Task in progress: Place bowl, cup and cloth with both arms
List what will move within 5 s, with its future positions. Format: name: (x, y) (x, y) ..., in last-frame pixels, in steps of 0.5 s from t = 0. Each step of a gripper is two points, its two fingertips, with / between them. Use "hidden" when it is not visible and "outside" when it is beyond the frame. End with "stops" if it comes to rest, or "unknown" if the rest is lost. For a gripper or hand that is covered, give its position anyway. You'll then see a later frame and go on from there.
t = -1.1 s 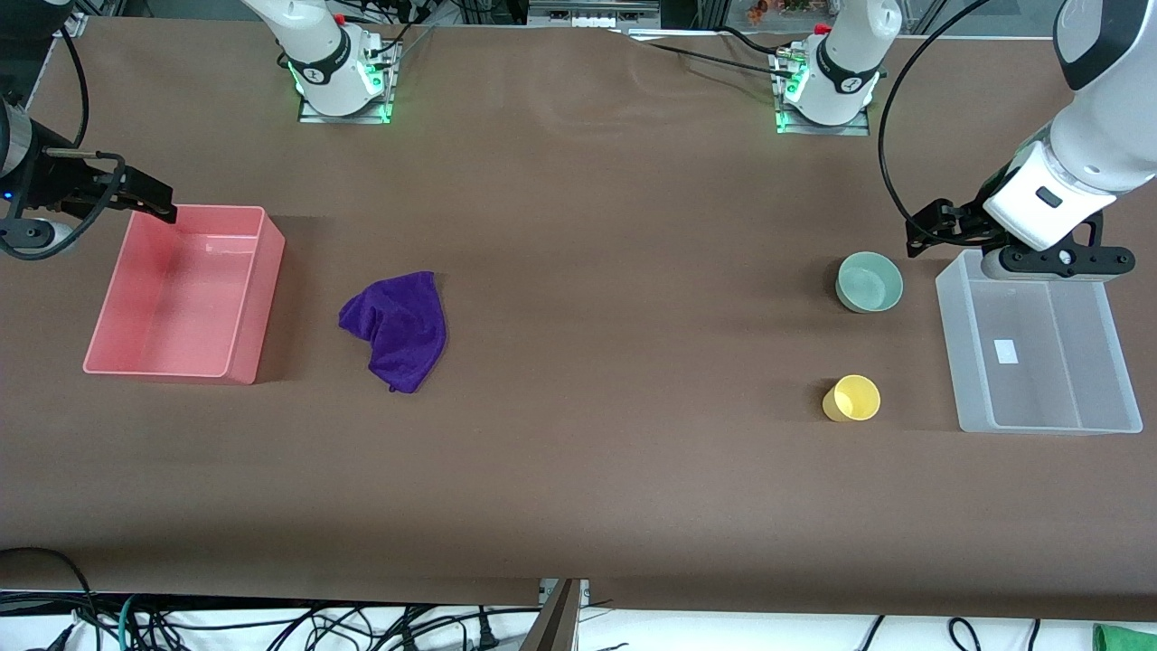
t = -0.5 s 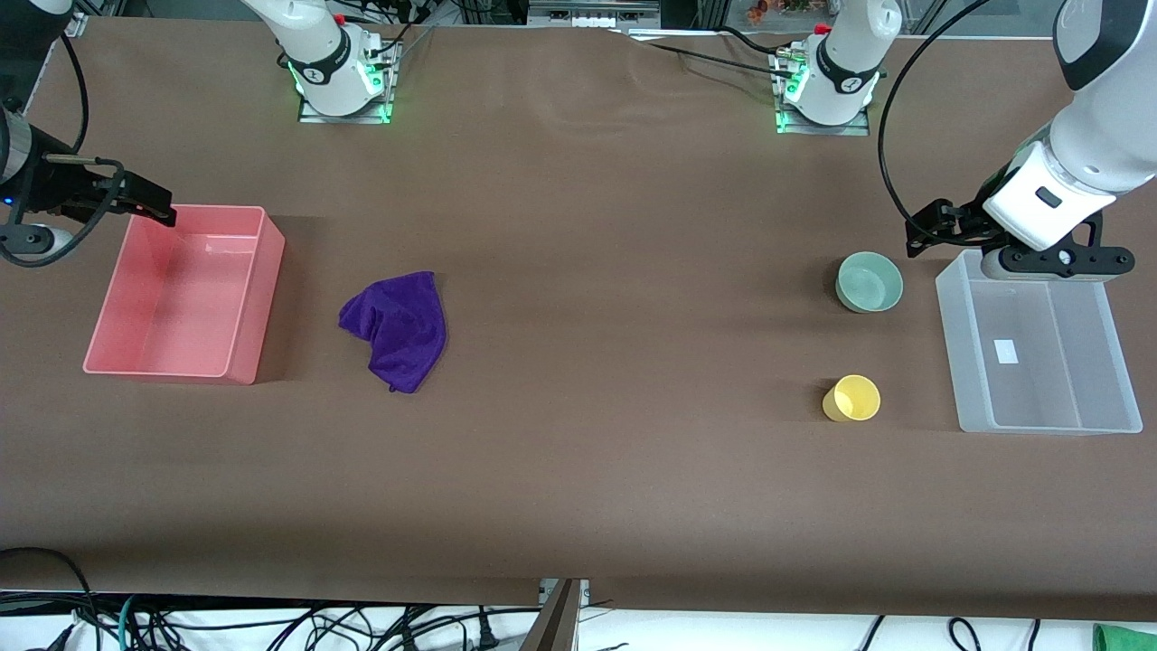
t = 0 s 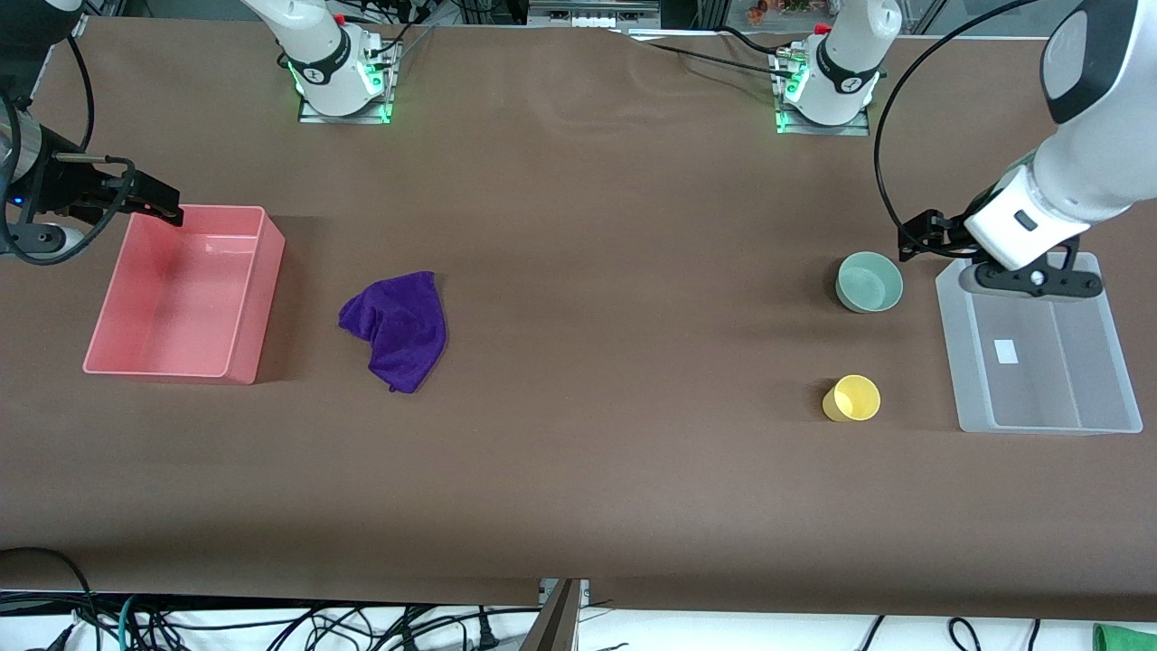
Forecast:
purple cloth: (398, 329) (398, 329) (398, 329) (398, 329) (398, 329) (393, 339) (329, 326) (220, 284) (160, 265) (199, 277) (210, 280)
green bowl: (870, 282) (870, 282) (870, 282) (870, 282) (870, 283) (899, 283) (984, 273) (1038, 296) (1014, 324) (1021, 327) (1023, 327)
robot's left gripper: (904, 254)/(970, 261) (910, 264)/(961, 297) (892, 289)/(923, 332) (867, 292)/(892, 333) (869, 308)/(882, 330) (897, 323)/(897, 325) (1009, 302)/(1010, 303) (1062, 334)/(1063, 335) (1036, 338)/(1040, 357) (1050, 304)/(1077, 357) (926, 333)/(968, 364)
robot's right gripper: (103, 218)/(177, 219) (117, 220)/(191, 219) (246, 272)/(307, 269) (345, 305)/(395, 303) (373, 303)/(409, 301) (384, 310)/(386, 310) (303, 294)/(304, 294) (143, 252)/(144, 252) (122, 227)/(122, 227) (105, 244)/(139, 241) (133, 245)/(201, 231)

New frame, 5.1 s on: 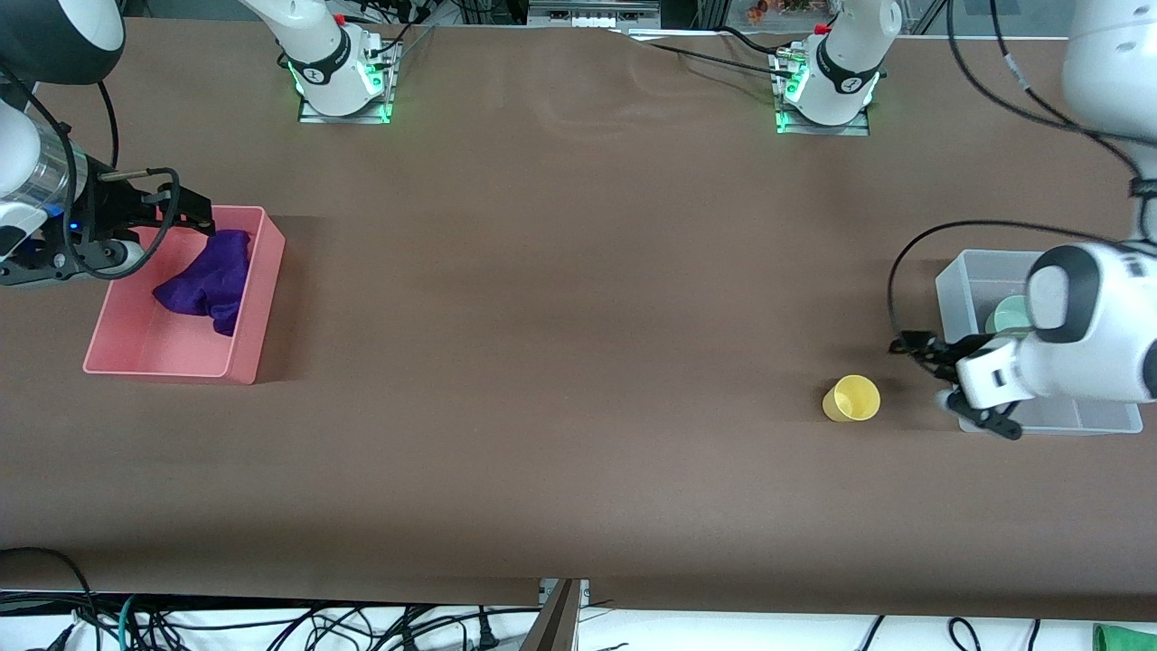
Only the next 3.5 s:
yellow cup: (851, 398) (851, 398) (859, 392) (921, 359) (1066, 304) (1050, 308) (1034, 312) (1021, 315)
robot's left gripper: (893, 348)/(936, 370) (850, 390)/(890, 393) (857, 394)/(865, 394) (935, 357)/(937, 358) (1091, 315)/(1093, 316) (1052, 314)/(1060, 318) (1045, 315)/(1089, 339) (959, 306)/(1015, 331)

